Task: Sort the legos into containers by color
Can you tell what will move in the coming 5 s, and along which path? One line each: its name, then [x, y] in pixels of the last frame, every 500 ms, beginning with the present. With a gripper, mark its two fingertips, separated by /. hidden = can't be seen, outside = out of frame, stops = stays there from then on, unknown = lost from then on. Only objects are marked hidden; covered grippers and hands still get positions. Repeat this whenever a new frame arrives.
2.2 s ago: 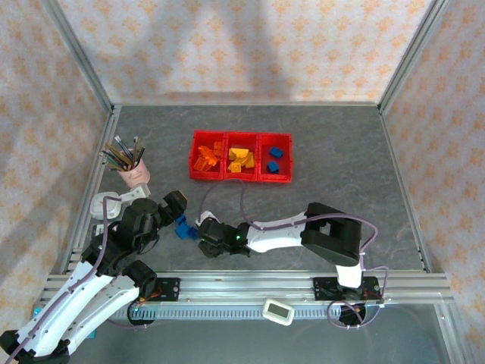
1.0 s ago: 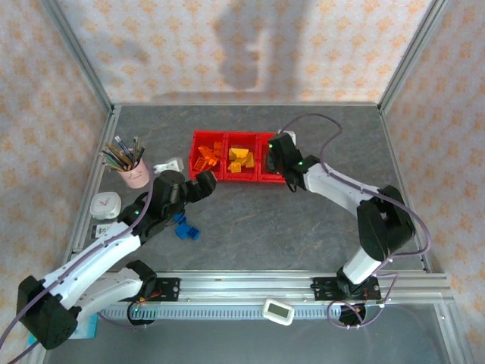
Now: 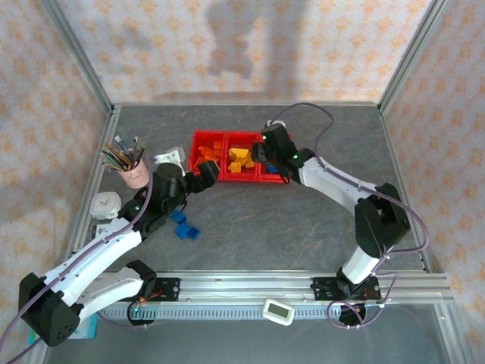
blue lego brick: [193, 233] [193, 233] [193, 233] hidden hidden hidden hidden hidden hidden [268, 152] [268, 152]
robot's left gripper: [191, 172]/[213, 164] [172, 191]/[195, 180] [159, 206]/[181, 192] [155, 209]/[176, 194] [155, 209]/[176, 194] [159, 207]/[182, 193] [180, 192]/[203, 182] [189, 186]/[211, 177] [188, 185]/[210, 177] [172, 192]/[195, 182] [152, 205]/[174, 190]
robot's right gripper: [257, 149]/[275, 149] [216, 201]/[237, 191] [195, 236]/[214, 222] [189, 237]/[203, 225] [191, 232]/[196, 226] [207, 219]/[213, 215] [257, 169]/[264, 169] [269, 151]/[276, 152] [262, 147]/[279, 149] [222, 185]/[243, 179] [187, 232]/[206, 218]

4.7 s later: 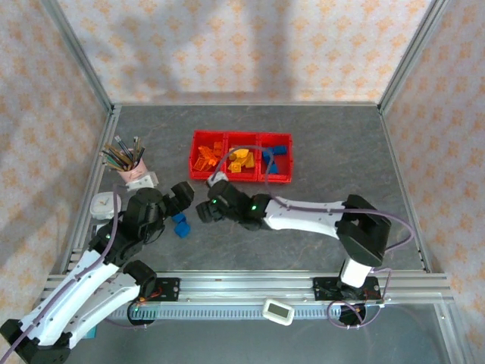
blue lego brick: [183, 230] [183, 230] hidden hidden hidden hidden hidden hidden [278, 157] stops
robot's left gripper: [164, 198]/[187, 186] [148, 207]/[170, 192] [146, 209]/[168, 192] [146, 209]/[169, 192] [163, 195]/[186, 182] [182, 182]/[204, 171] [182, 179]/[205, 170] [170, 184]/[194, 173] [153, 199]/[175, 185] [145, 206]/[165, 189] [145, 206]/[165, 189]
robot's right gripper: [203, 206]/[223, 196] [180, 234]/[198, 219] [177, 233]/[189, 222] [185, 232]/[193, 225] [227, 190]/[238, 187] [271, 149]/[281, 150] [269, 146]/[285, 147] [231, 173]/[252, 169] [187, 219]/[208, 207] [171, 218]/[187, 207] [175, 216]/[182, 211]

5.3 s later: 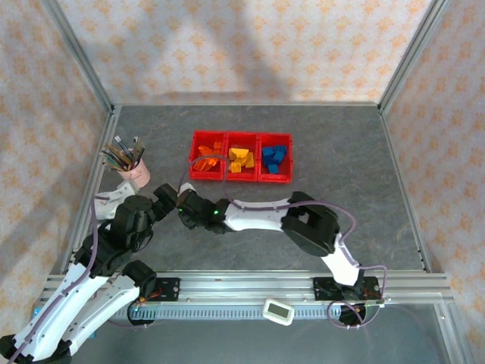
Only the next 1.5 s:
robot's left gripper: [147, 205]/[169, 188] [166, 187]/[189, 175] [180, 179]/[203, 168] [151, 170]/[175, 156]
robot's right gripper: [185, 213]/[191, 209] [243, 163]/[252, 162] [267, 143]/[276, 144] [289, 129]/[315, 137]

